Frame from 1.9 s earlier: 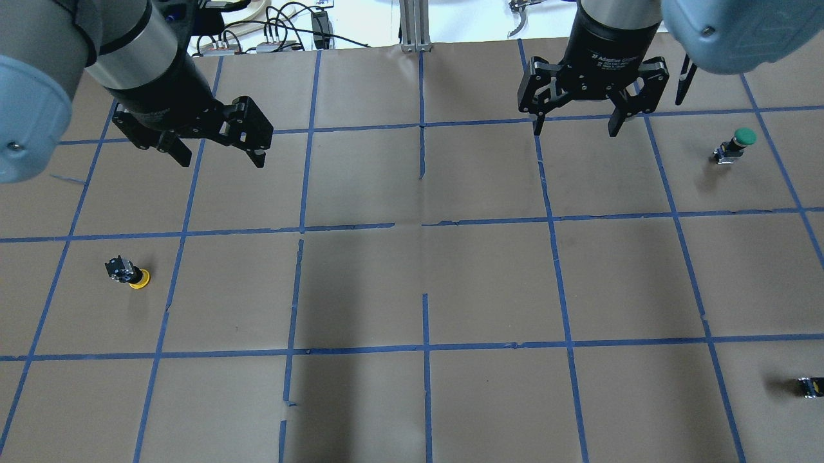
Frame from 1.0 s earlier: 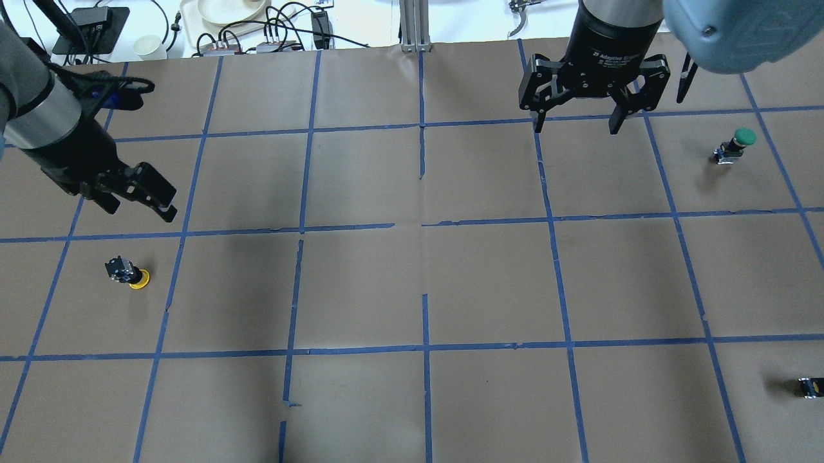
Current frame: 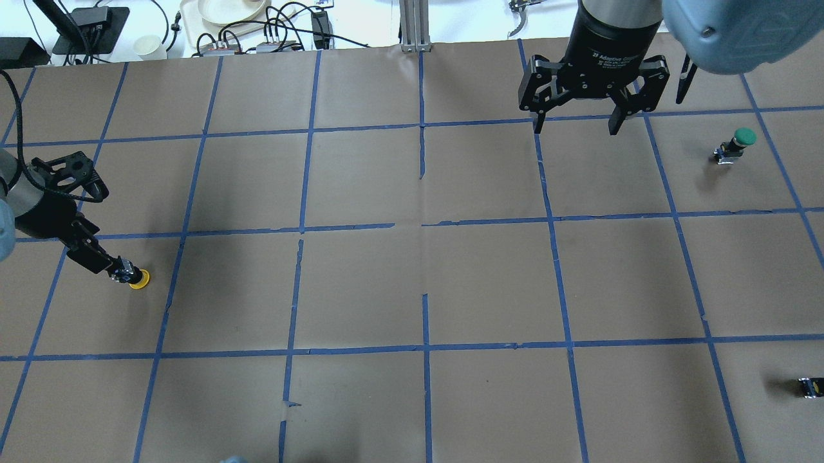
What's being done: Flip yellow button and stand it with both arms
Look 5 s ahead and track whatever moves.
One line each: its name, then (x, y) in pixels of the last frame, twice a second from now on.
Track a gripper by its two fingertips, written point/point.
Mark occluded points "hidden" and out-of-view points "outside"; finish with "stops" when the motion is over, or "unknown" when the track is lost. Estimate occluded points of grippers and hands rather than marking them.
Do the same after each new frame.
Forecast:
yellow push button: (127, 273) (127, 273) (127, 273) (127, 273) (127, 271) (143, 265) (212, 267) (282, 239) (349, 198) (404, 164) (433, 154)
robot's left gripper: (95, 234)/(116, 266) (105, 243)/(121, 278) (111, 247)/(124, 282) (117, 258)/(129, 287) (113, 266)/(119, 282) (125, 259)/(131, 274) (193, 268)/(199, 278) (262, 245)/(264, 244) (348, 207)/(349, 200) (398, 178)/(398, 166) (426, 169)/(425, 154)
robot's right gripper: (539, 129)/(608, 130) (539, 129)/(608, 130) (539, 129)/(609, 130) (539, 129)/(609, 130) (539, 129)/(608, 131) (539, 129)/(609, 130) (539, 129)/(609, 130) (537, 126)/(606, 130) (552, 119)/(614, 148) (591, 119)/(641, 178) (597, 81)/(628, 157)

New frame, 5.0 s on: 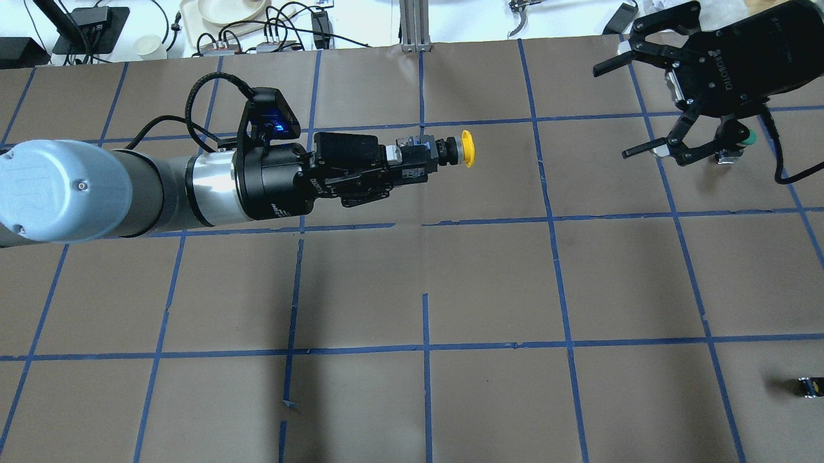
yellow push button: (434, 154) (441, 152) (442, 151) (442, 152) (443, 154) (447, 155) (488, 156) (576, 192) (647, 228) (679, 247) (716, 263)
robot's left gripper: (427, 169)/(427, 155) (436, 169)/(435, 153) (436, 167)/(435, 151) (436, 167)/(435, 151) (436, 167)/(436, 151) (437, 171)/(436, 149) (417, 181)/(417, 143) (356, 192)/(362, 162) (307, 207)/(327, 186) (259, 208)/(292, 202) (235, 197)/(279, 191)
robot's right gripper: (592, 79)/(622, 155) (504, 76)/(532, 157) (451, 106)/(484, 185) (446, 124)/(478, 194) (446, 145)/(462, 181) (446, 144)/(461, 179) (461, 139)/(476, 173) (583, 179)/(605, 204) (664, 228)/(689, 235) (684, 255)/(702, 247) (719, 265)/(727, 247)

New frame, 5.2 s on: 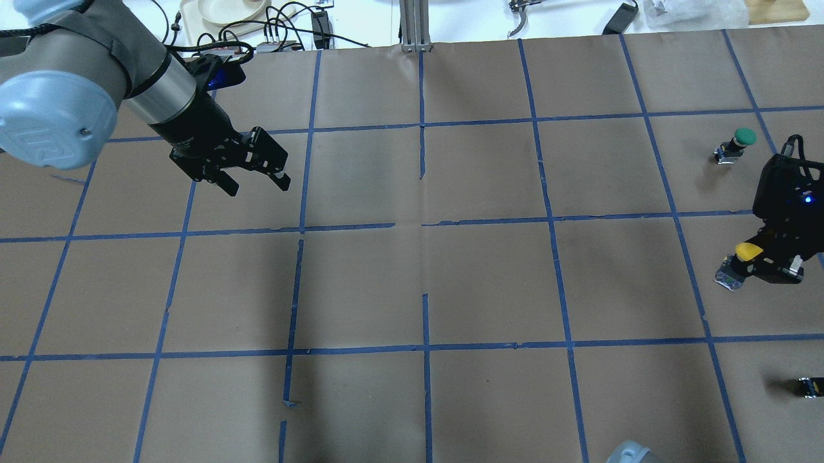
yellow push button: (738, 265) (758, 254) (767, 250) (778, 255) stops
robot's left gripper: (237, 192)/(284, 187) (232, 166)/(288, 165) (196, 155)/(258, 156) (191, 170)/(254, 171) stops
robot's right gripper: (740, 269)/(745, 248) (766, 256)/(763, 233) (773, 253)/(763, 231) (786, 260)/(778, 239) (790, 267)/(780, 232) (823, 244)/(812, 193) outside (810, 143)/(811, 94) (674, 134)/(702, 95) (581, 154)/(634, 123) (550, 143)/(621, 127)

